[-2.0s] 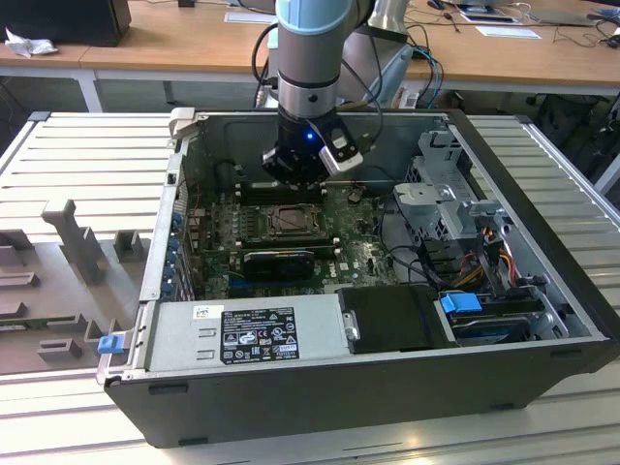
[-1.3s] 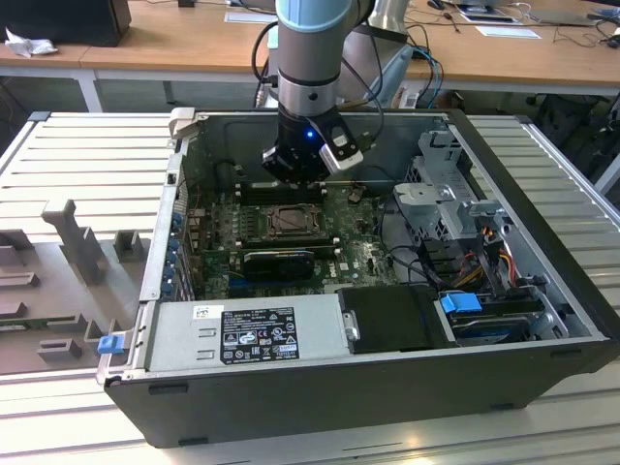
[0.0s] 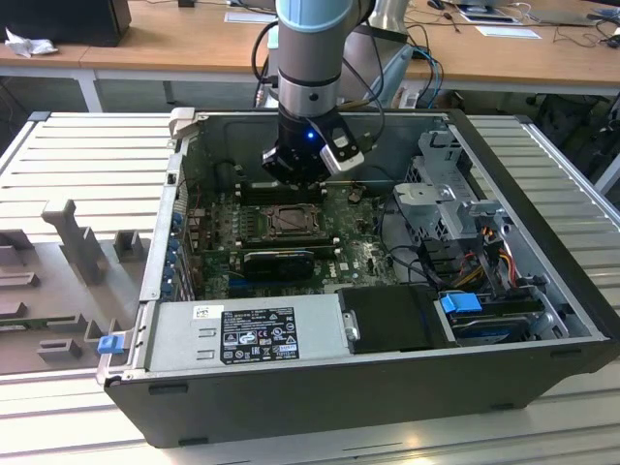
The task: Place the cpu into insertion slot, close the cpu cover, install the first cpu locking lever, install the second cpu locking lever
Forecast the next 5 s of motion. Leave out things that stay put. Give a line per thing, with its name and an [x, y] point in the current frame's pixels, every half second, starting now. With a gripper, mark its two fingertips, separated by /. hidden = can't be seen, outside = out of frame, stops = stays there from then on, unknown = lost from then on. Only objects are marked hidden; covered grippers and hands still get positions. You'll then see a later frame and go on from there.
gripper: [302, 199]/[301, 199] [302, 199]/[302, 199] [302, 200]/[302, 200] [303, 202]/[302, 202] [303, 200]/[302, 200] [303, 197]/[303, 197] [304, 204]/[304, 204] [305, 208]/[304, 208] [305, 207]/[305, 207] [304, 215]/[304, 215] [301, 224]/[301, 224]

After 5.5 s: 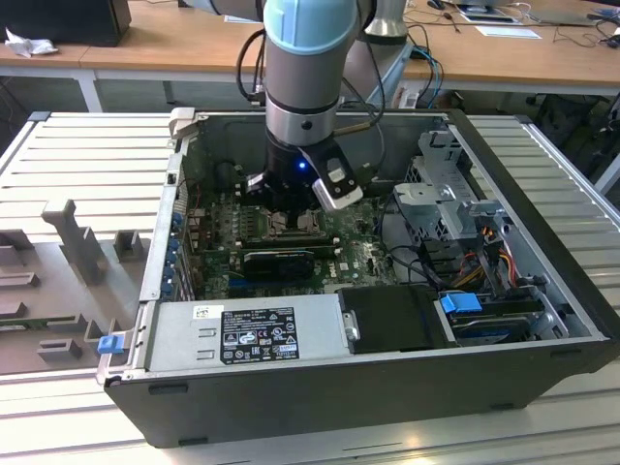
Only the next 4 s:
gripper: [289, 226]/[289, 226] [284, 230]/[283, 230] [277, 233]/[277, 233] [275, 239]/[274, 239] [269, 239]/[268, 239] [267, 238]/[266, 238] [266, 236]/[266, 236] [266, 225]/[266, 225] [266, 218]/[265, 218]

